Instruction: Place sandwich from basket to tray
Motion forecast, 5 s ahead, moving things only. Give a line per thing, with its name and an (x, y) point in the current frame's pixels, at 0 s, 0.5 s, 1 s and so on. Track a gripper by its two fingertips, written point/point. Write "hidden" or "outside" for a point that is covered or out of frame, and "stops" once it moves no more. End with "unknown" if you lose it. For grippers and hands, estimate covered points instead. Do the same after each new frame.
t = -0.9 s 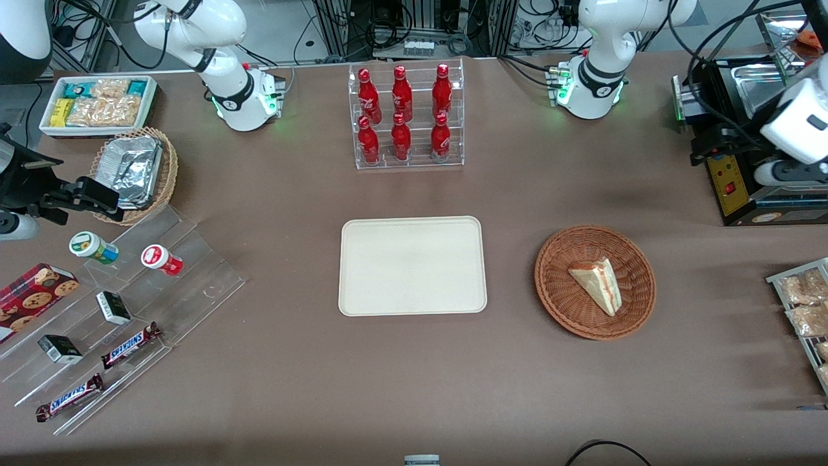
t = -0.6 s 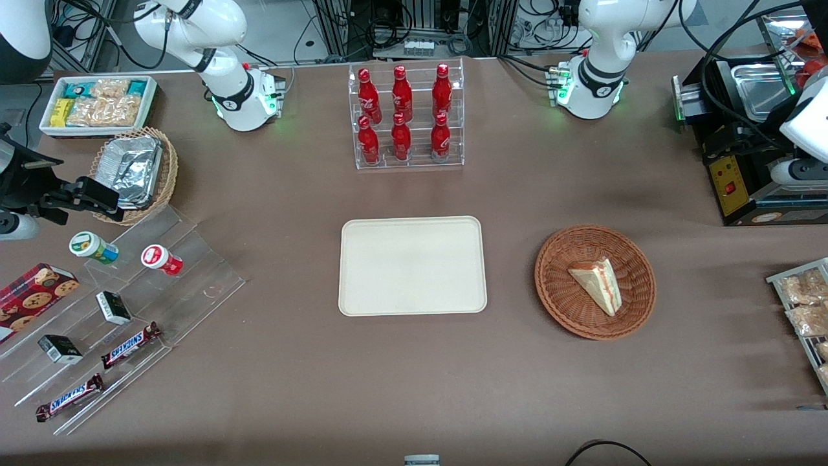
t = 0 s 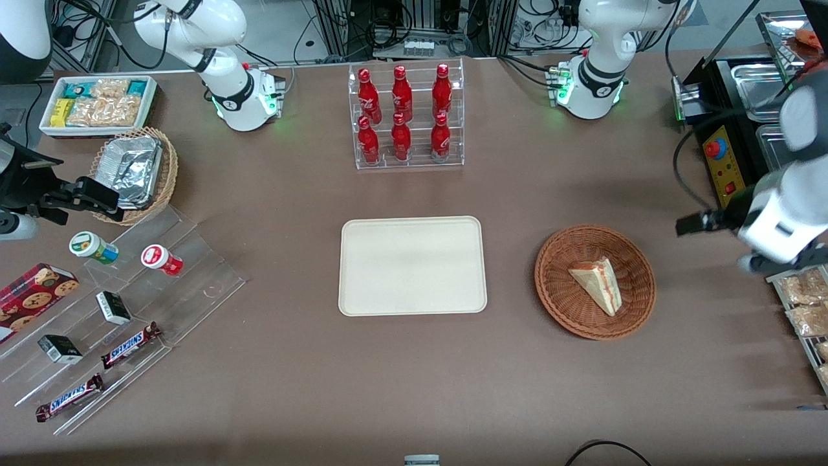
triangular sandwich: (596, 283) (596, 283) (596, 283) (596, 283) (596, 283) (598, 282) (606, 266) (530, 261) (461, 267) (433, 264) (428, 266)
gripper: (679, 231)/(725, 224) (657, 274)/(695, 258) (616, 295)/(644, 271) (601, 293)/(628, 269) (591, 290)/(616, 268) (593, 279)/(605, 268) (611, 257)/(616, 253) (527, 244)/(534, 242) (460, 247)/(466, 247) (433, 247)/(439, 247) (424, 255)/(431, 255)

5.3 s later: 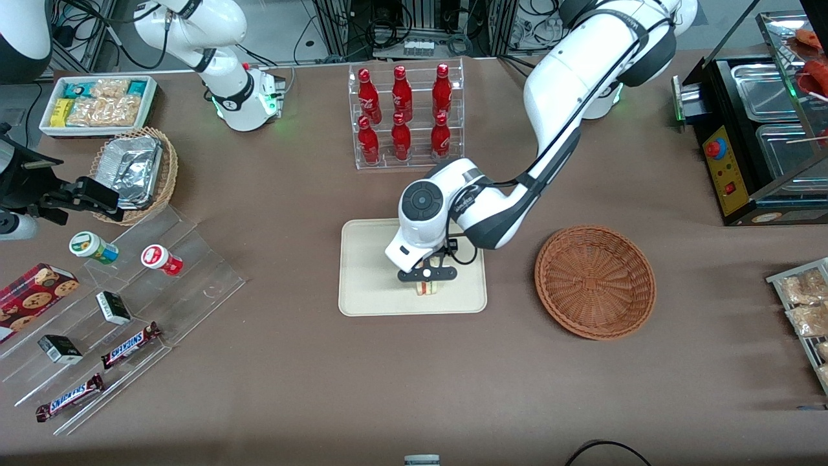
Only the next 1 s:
gripper: (415, 259)/(439, 258) (467, 255)/(508, 241) (601, 226)/(649, 209)

